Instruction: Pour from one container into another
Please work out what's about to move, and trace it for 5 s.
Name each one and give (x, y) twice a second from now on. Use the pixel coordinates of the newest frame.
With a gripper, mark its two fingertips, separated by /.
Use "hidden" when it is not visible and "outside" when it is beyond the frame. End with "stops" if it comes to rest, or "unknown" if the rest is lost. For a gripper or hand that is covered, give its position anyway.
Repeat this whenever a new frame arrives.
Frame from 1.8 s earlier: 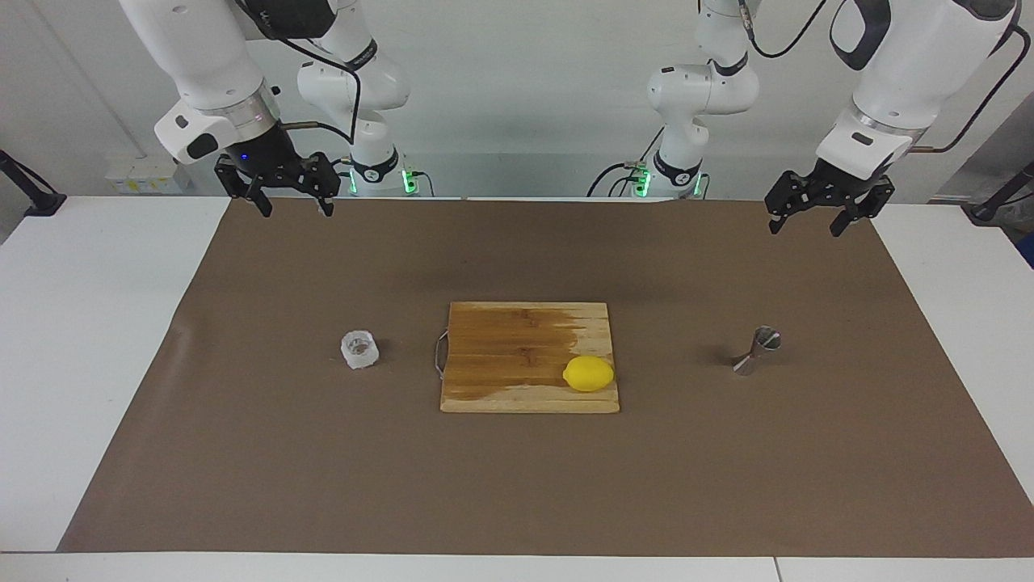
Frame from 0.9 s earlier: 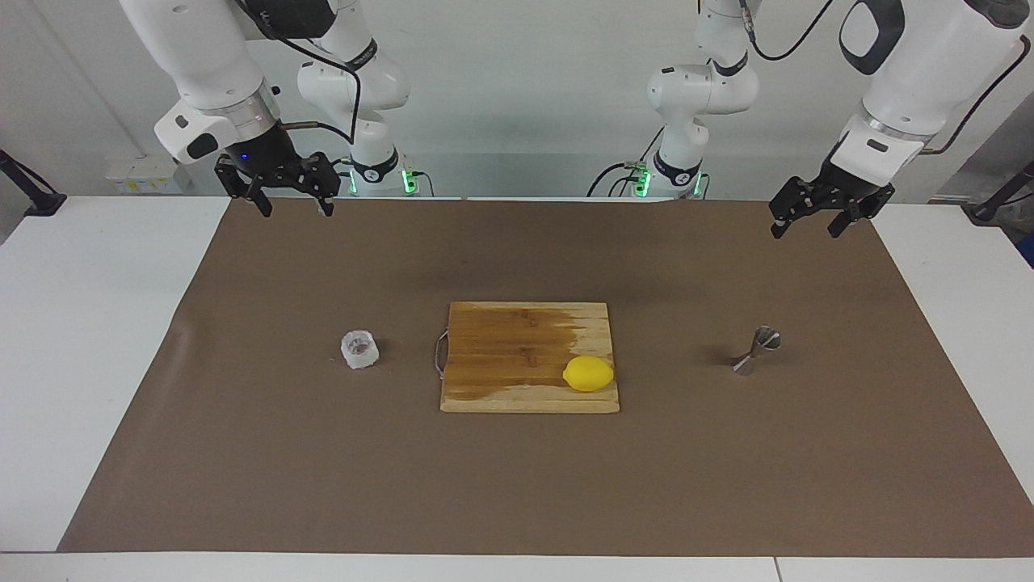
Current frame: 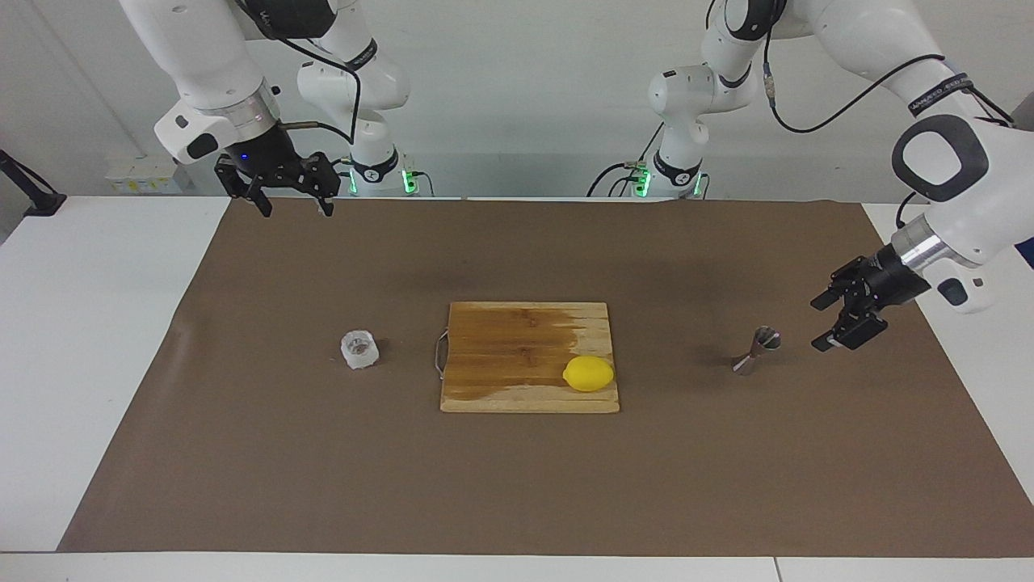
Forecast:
metal jigger: (756, 349) (756, 349) (756, 349) (756, 349) (756, 349) (756, 350) (758, 355) (750, 357) (705, 354) (618, 339) (558, 321)
robot's left gripper: (821, 347)/(818, 309) (847, 387)/(825, 342) (820, 393)/(799, 350) (789, 376)/(769, 335) (774, 381)/(748, 343) (774, 381)/(745, 344) (770, 377)/(745, 347) (758, 374)/(749, 364) (719, 373)/(709, 363) (616, 356)/(608, 346) (552, 331)/(544, 321)

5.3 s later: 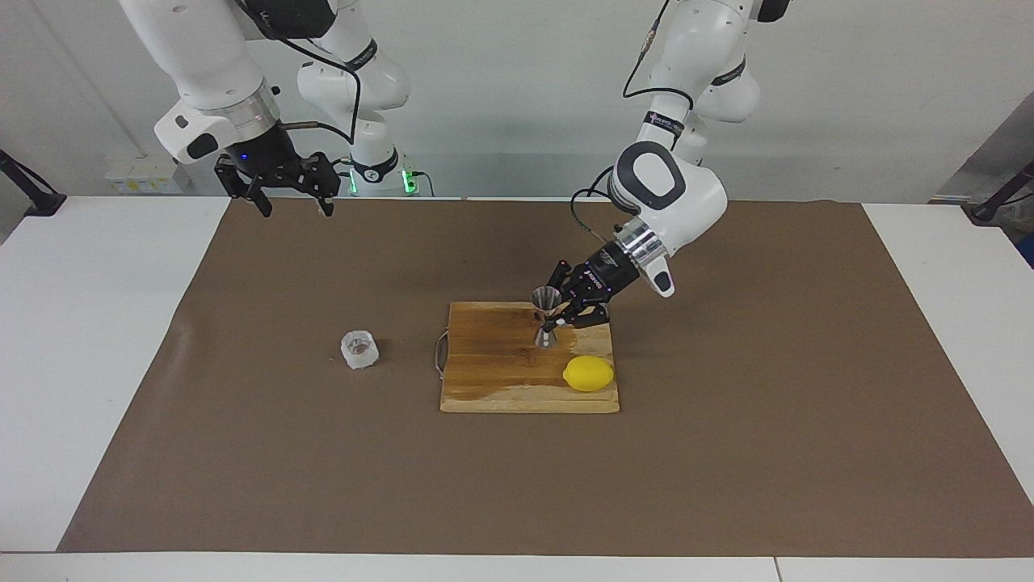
metal jigger: (546, 317) (533, 315) (525, 320) stops
robot's left gripper: (546, 330)/(539, 319) (532, 328)/(526, 318) (519, 332)/(512, 323) (522, 337)/(515, 328) (536, 345)/(517, 323) (577, 350)/(550, 325) (584, 346)/(569, 328) (593, 351)/(592, 337) (614, 346)/(631, 337) (676, 320)/(711, 317) (745, 278)/(793, 281)

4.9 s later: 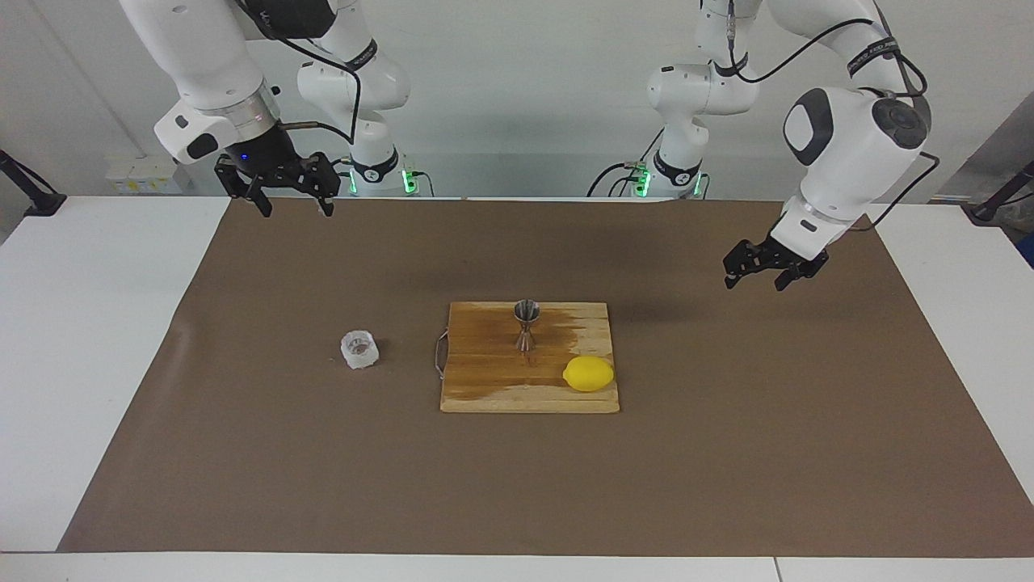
small clear glass cup: (359, 349) (359, 349) (359, 349) (359, 349) (359, 349) (359, 349) (359, 349) (361, 348) (363, 347) (372, 342) (409, 329)
robot's left gripper: (732, 285)/(778, 287) (785, 253)/(837, 256) (804, 237)/(861, 240) (790, 225)/(845, 230) (783, 224)/(838, 229) (788, 227)/(845, 232) stops
robot's right gripper: (271, 212)/(328, 211) (268, 211)/(325, 211) (272, 235)/(325, 211) (267, 289)/(297, 249) (312, 339)/(324, 298) (339, 360)/(345, 321) (355, 370)/(360, 332) (375, 365)/(377, 342) (377, 362)/(378, 346) (390, 357)/(391, 346) (429, 346)/(431, 335)

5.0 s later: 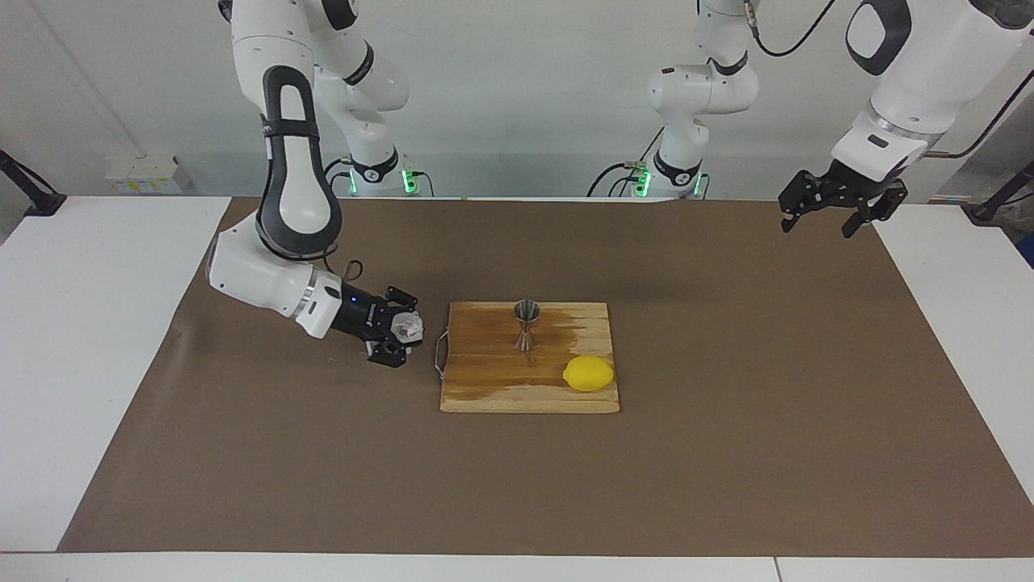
small clear glass cup: (407, 330) (466, 318) (513, 307) (517, 300) (508, 298) (505, 300) (506, 298) (503, 299) (498, 299) (460, 306) (387, 322)
robot's right gripper: (427, 346)/(429, 335) (479, 336)/(481, 325) (539, 325)/(541, 314) (530, 320)/(530, 310) (515, 323)/(515, 313) (514, 321)/(514, 312) (514, 320)/(514, 311) (513, 320)/(513, 311) (520, 318)/(519, 309) (477, 327)/(478, 316) (405, 337)/(406, 327)

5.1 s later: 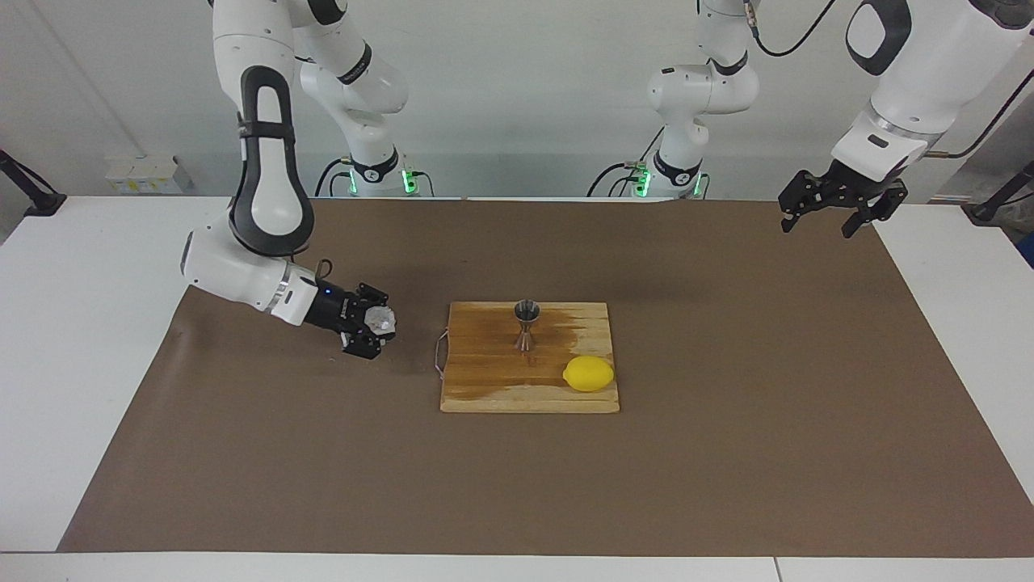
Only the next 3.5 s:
small clear glass cup: (380, 323) (354, 339) stops
robot's right gripper: (399, 340)/(400, 330) (375, 354)/(377, 344) (358, 366)/(364, 331) (292, 355)/(302, 317) (264, 327)/(292, 288) (290, 321)/(332, 296) (336, 287)/(383, 289) (311, 208)/(365, 215)

